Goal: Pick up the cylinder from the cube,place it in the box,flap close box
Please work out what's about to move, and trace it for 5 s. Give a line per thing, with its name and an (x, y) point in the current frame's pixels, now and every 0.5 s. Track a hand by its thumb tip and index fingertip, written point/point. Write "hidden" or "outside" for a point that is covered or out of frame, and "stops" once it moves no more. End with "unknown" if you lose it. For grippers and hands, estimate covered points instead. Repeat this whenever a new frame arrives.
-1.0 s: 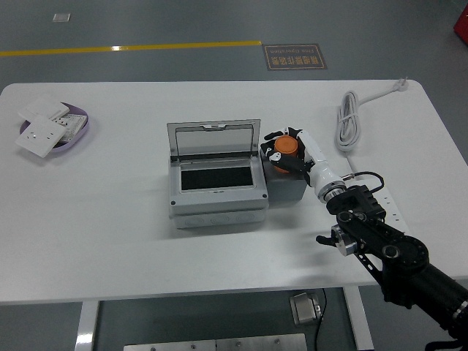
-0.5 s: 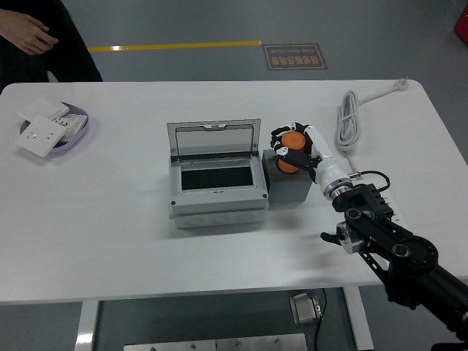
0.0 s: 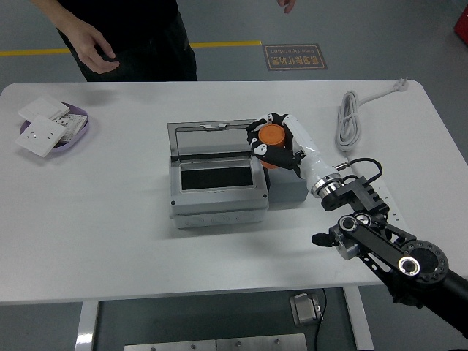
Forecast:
orange cylinder: (272, 145) (214, 155) (208, 167) (216, 173) (215, 177) (214, 181) stops
transparent hinged box lid: (214, 139) (214, 139) (214, 139) (214, 139) (214, 139) (214, 139) (214, 139) (214, 141) (217, 170) (217, 177) (217, 177)
white and black robot hand: (252, 143)/(247, 130) (193, 164)/(186, 155) (191, 179)/(183, 170) (199, 182)/(194, 171) (190, 172)/(190, 149) (186, 142)/(188, 118) (189, 118)/(191, 100) (208, 135)/(210, 118) (188, 181)/(189, 159) (211, 166)/(211, 145) (281, 124)/(285, 108)
human hand on the left: (113, 56)/(118, 64) (171, 102)/(163, 126) (191, 123)/(168, 157) (189, 122)/(168, 156) (189, 122)/(169, 155) (189, 122)/(169, 155) (189, 123)/(169, 155) (189, 125)/(169, 156) (186, 133)/(167, 159) (66, 42)/(64, 66) outside
human hand on the right: (281, 5)/(286, 12) (248, 99)/(262, 121) (240, 121)/(261, 154) (241, 121)/(261, 154) (241, 121)/(260, 154) (241, 121)/(261, 154) (241, 121)/(261, 154) (242, 123)/(261, 154) (242, 131)/(263, 154) (159, 75)/(171, 88) outside

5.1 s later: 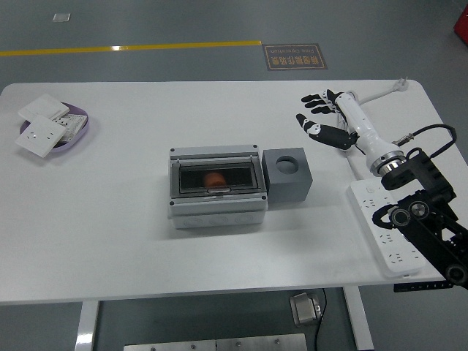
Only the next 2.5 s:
white and black robot hand: (297, 116)/(301, 100) (357, 94)/(363, 80) (367, 88)/(374, 77) (366, 84)/(374, 73) (363, 86)/(370, 75) (363, 90)/(368, 79)

